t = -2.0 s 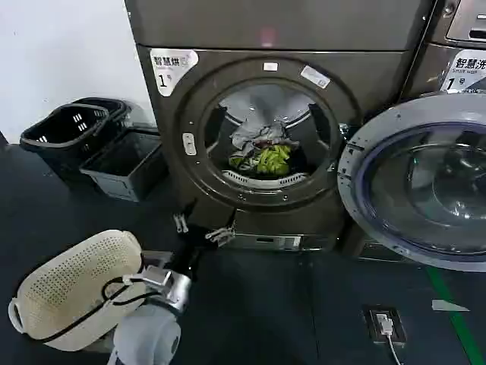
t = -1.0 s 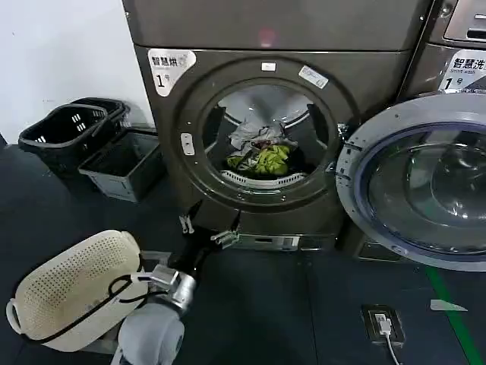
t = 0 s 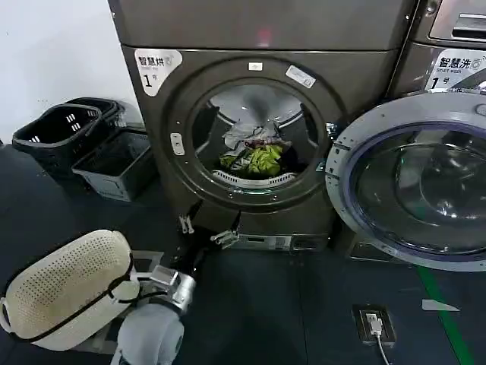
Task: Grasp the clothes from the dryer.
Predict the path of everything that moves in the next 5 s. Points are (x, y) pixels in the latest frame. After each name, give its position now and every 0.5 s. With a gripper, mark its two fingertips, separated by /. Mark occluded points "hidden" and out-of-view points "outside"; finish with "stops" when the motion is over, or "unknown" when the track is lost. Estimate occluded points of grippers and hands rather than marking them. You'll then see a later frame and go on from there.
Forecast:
yellow-green garment: (257, 160) (252, 160) (247, 160) (241, 160) (233, 160) (227, 159) (227, 159) (227, 159) (227, 161) (228, 164) (227, 167)
robot's left gripper: (201, 209)/(229, 218) (201, 209)/(229, 217) (201, 208)/(230, 217) (201, 209)/(229, 217) (200, 208)/(229, 216) (200, 208)/(228, 216) (198, 208)/(226, 216) (191, 205)/(219, 212) (183, 202)/(211, 207) stops

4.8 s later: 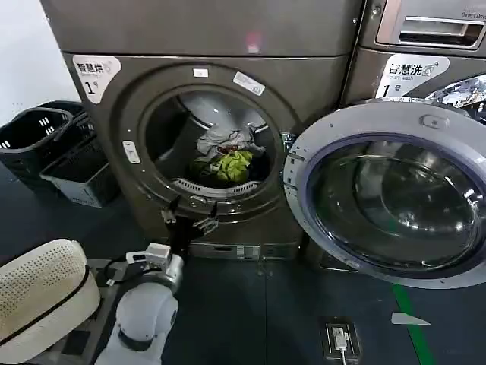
yellow-green garment: (227, 166) (228, 170) (229, 174) (229, 179) (229, 185) (228, 191) (227, 196) (226, 204) (224, 214) stops
robot's left gripper: (179, 204)/(207, 208) (182, 202)/(209, 208) (183, 201)/(209, 207) (184, 201)/(211, 207) (186, 200)/(212, 207) (187, 200)/(213, 207) (187, 201)/(214, 207) (190, 199)/(217, 207) (185, 183)/(209, 197) (198, 168)/(211, 188) (213, 181)/(217, 204)

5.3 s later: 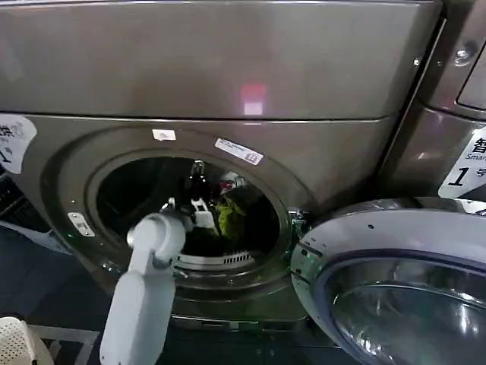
yellow-green garment: (226, 217) (226, 217) (226, 217) (226, 217) (227, 217) (229, 216) (230, 216) (231, 214) (230, 214) (230, 204) (230, 191)
robot's left gripper: (215, 193)/(216, 217) (207, 204)/(207, 227) (208, 203)/(208, 225) (211, 211)/(210, 233) (212, 212)/(211, 233) (219, 217)/(217, 238) (217, 231)/(217, 234) (217, 234)/(217, 234) (216, 231)/(216, 231) (222, 211)/(222, 211) (220, 182)/(220, 182)

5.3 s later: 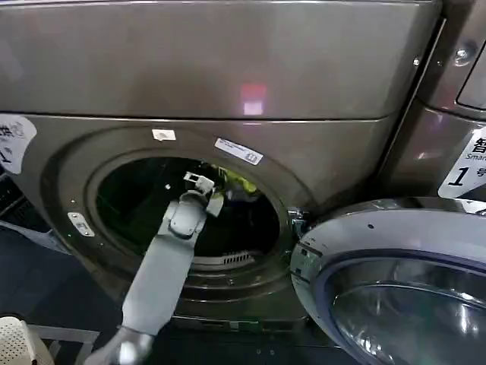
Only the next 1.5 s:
yellow-green garment: (230, 183) (225, 186) (219, 189) (215, 192)
robot's left gripper: (215, 166)/(215, 166) (203, 165)/(203, 165) (200, 183)/(200, 183) (199, 190)/(199, 190)

